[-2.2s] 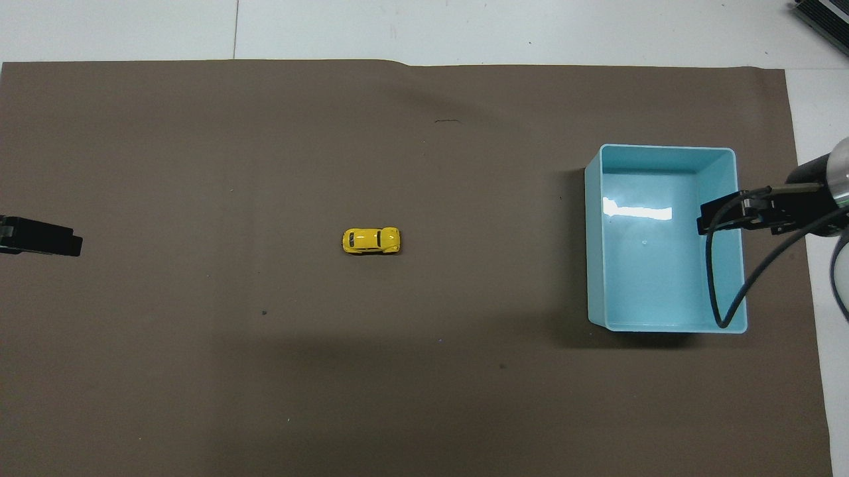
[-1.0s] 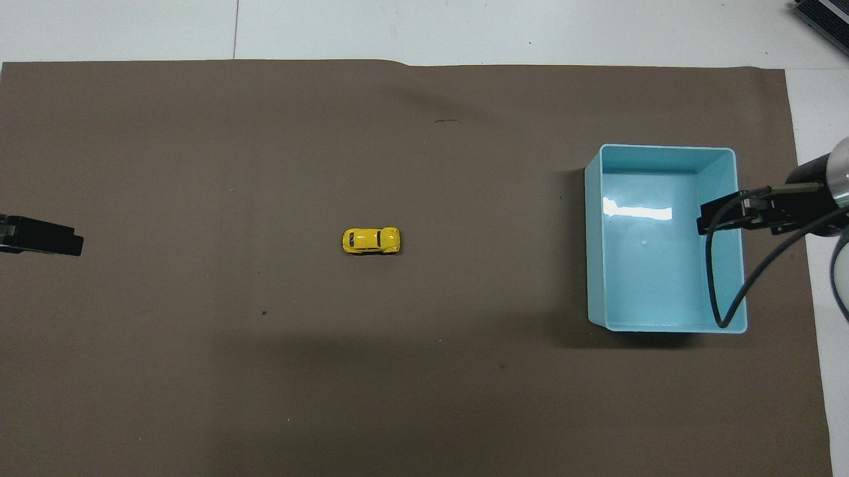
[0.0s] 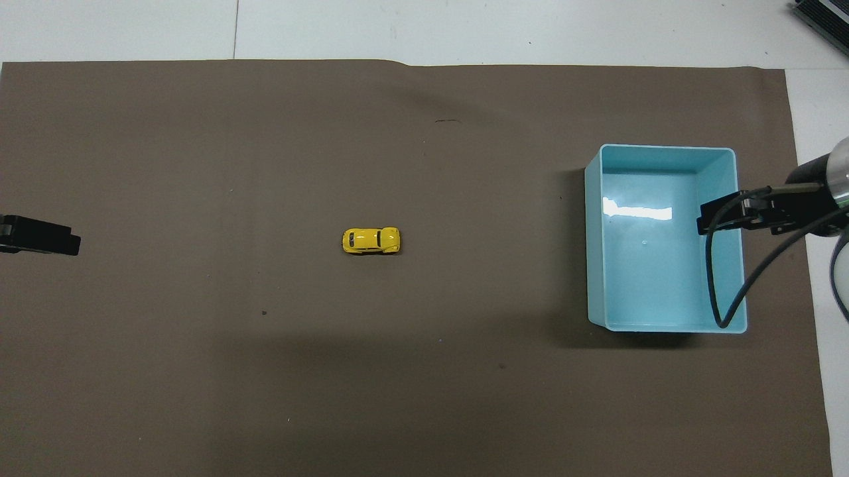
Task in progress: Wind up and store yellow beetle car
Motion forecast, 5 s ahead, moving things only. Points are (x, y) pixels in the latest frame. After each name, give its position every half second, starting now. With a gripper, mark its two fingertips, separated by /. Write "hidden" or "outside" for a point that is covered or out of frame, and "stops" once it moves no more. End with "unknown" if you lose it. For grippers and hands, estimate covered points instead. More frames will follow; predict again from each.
robot's left gripper: (74, 242)/outside (83, 236)/(5, 246) (122, 227)/(51, 262) (177, 206)/(137, 267) (254, 205)/(244, 270) (305, 224)/(311, 282) (344, 232)/(358, 282) (355, 217)/(371, 263) (359, 220)/(375, 262) (364, 223)/(375, 256) (367, 228)/(374, 249)

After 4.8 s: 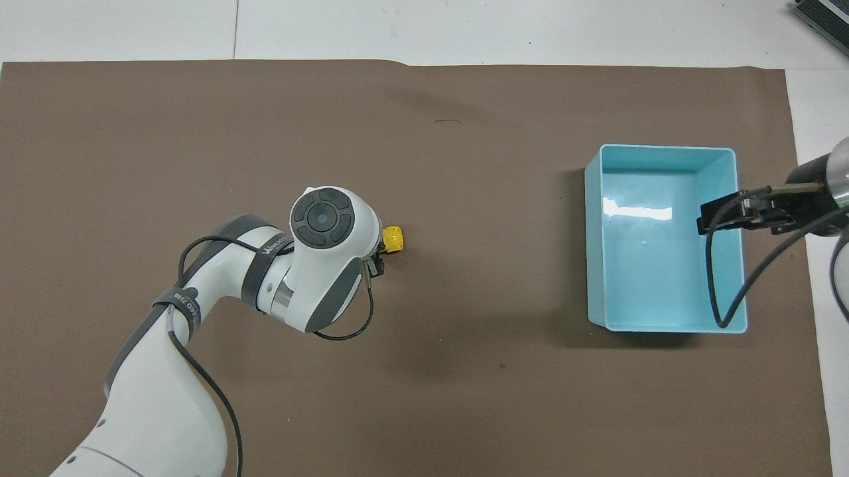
yellow beetle toy car: (374, 240) (371, 240) (338, 238) (299, 233) (266, 228) (275, 227) (363, 228) (557, 228) stops
robot's left gripper: (367, 228)/(374, 249) (365, 228)/(370, 249) (337, 225)/(342, 246) (292, 218)/(295, 239) (256, 211)/(259, 233) (249, 202)/(253, 235) (239, 188)/(243, 234) (234, 184)/(239, 231) (232, 176)/(237, 224) (219, 164)/(219, 216) (199, 156)/(187, 213)

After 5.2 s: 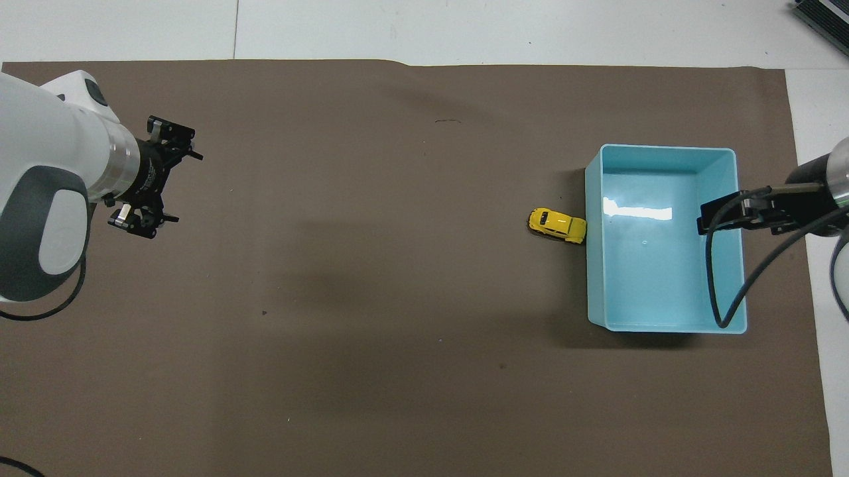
robot's left gripper: (196, 156)/(174, 212) (186, 170)/(136, 210) (153, 196)/(85, 207) (113, 224)/(36, 219) (78, 238)/outside (82, 238)/(3, 227) (86, 242)/(7, 230) (74, 246)/outside stops
robot's right gripper: (772, 226)/(703, 226) (773, 226)/(704, 226) (771, 226)/(703, 226) (753, 231)/(683, 224) (720, 243)/(652, 220) (682, 259)/(621, 219) (661, 269)/(610, 216) (648, 266)/(614, 202) (610, 261)/(595, 195) (580, 264)/(578, 204) (562, 264)/(563, 208)

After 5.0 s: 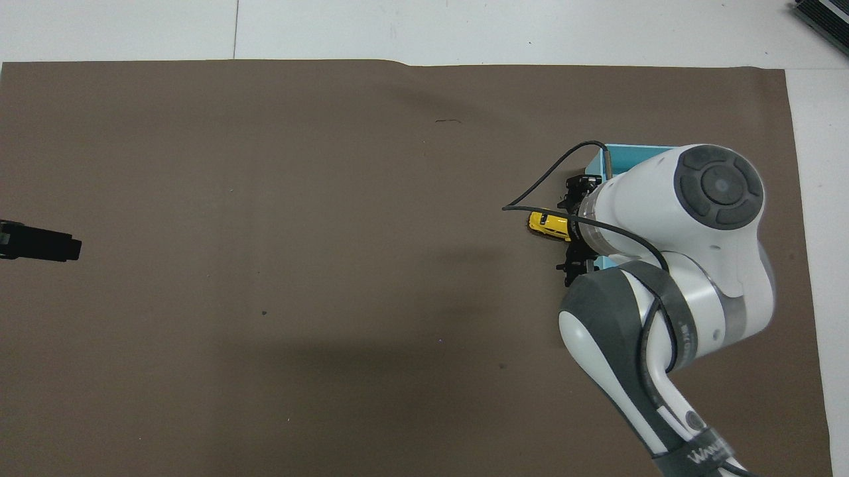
robot's right gripper: (563, 264)/(564, 208) (560, 261)/(563, 209) (554, 250)/(558, 202) (551, 241)/(556, 196) (551, 234)/(555, 203) (551, 229)/(554, 208) (552, 230)/(554, 208) (552, 226)/(554, 203) (540, 226)/(538, 202) (553, 227)/(545, 203) (558, 221)/(544, 197)

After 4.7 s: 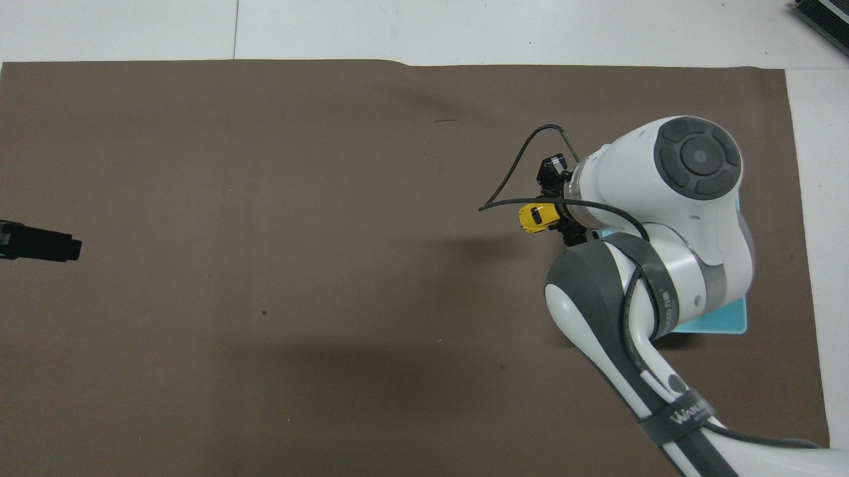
yellow beetle toy car: (549, 213) (558, 211) (589, 204) (632, 200) (672, 199) (698, 204) (701, 210) (684, 211) (662, 218) (646, 230) (638, 242)
robot's right gripper: (555, 223)/(544, 199) (564, 222)/(548, 199) (598, 215)/(575, 197) (640, 210)/(613, 198) (687, 207)/(658, 201) (721, 212)/(691, 210) (719, 220)/(689, 219) (697, 216)/(671, 215) (673, 220)/(648, 220) (656, 234)/(634, 233) (649, 246)/(627, 245)

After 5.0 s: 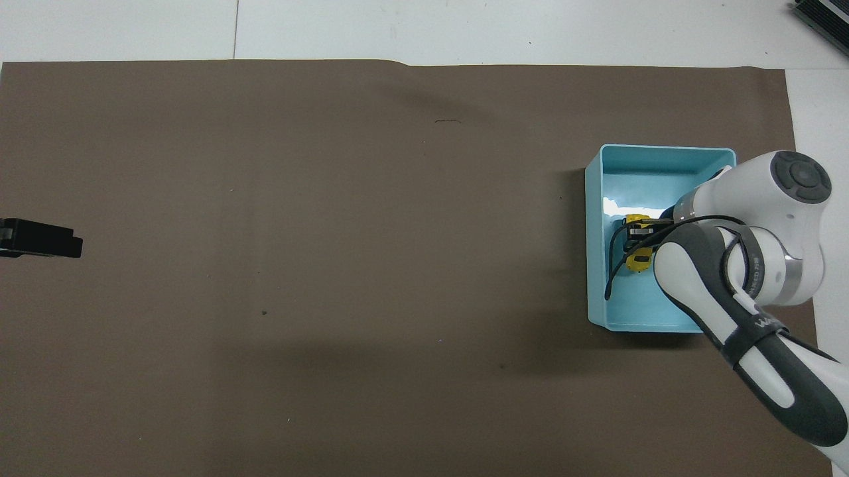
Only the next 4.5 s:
robot's right gripper: (649, 246)/(627, 245) (650, 245)/(624, 245) (671, 232)/(625, 231) (704, 215)/(651, 215) (694, 216)/(635, 217) (705, 224)/(640, 225) (748, 225)/(676, 223) (777, 228)/(702, 228) (796, 223)/(720, 226) (806, 234)/(728, 236)

